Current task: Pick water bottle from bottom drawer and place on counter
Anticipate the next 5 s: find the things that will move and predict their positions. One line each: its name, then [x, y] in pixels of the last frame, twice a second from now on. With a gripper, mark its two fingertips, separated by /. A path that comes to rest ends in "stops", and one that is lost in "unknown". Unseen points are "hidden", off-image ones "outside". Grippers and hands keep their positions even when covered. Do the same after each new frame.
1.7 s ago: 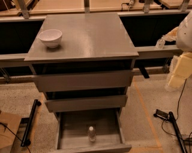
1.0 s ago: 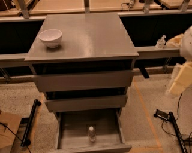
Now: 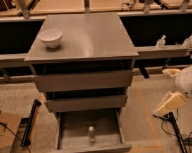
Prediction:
robot gripper: [155, 114]/[163, 71] [145, 118]/[154, 80] [138, 122]/[148, 87] [132, 126]/[142, 94] [121, 130]/[133, 101] [111, 132]/[123, 107] [105, 132]/[118, 109] [101, 132]/[114, 109] [96, 132]/[111, 110] [93, 132]/[109, 113] [91, 134]/[108, 115]

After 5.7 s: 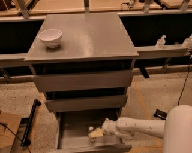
clear plastic water bottle: [92, 134] [92, 134] [92, 134] [91, 134] [92, 133] [93, 131] [99, 127] [109, 123] [117, 113] [118, 111] [121, 101]
robot gripper: [89, 136]/[106, 119] [87, 137]/[103, 123] [84, 137]/[101, 126] [82, 136]/[98, 127] [84, 133]/[95, 127] [87, 129]/[95, 125] [94, 125]/[101, 121] [104, 120]/[110, 115] [112, 111]/[119, 105] [113, 108]/[121, 103] [115, 99]/[123, 92]

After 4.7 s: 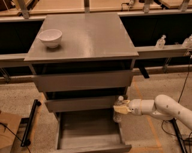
clear plastic water bottle: [119, 110] [122, 96] [124, 82] [124, 74] [124, 67] [121, 54] [116, 29] [109, 17] [105, 16] [103, 18] [103, 24]
robot gripper: [114, 108]/[121, 102] [115, 95]/[123, 87] [117, 82]/[125, 72] [116, 76]/[124, 64] [115, 69]/[123, 56] [112, 57]/[120, 42] [106, 36]/[112, 16] [100, 24]/[104, 4] [97, 23]/[100, 5] [96, 24]/[98, 8] [96, 31]/[98, 15]

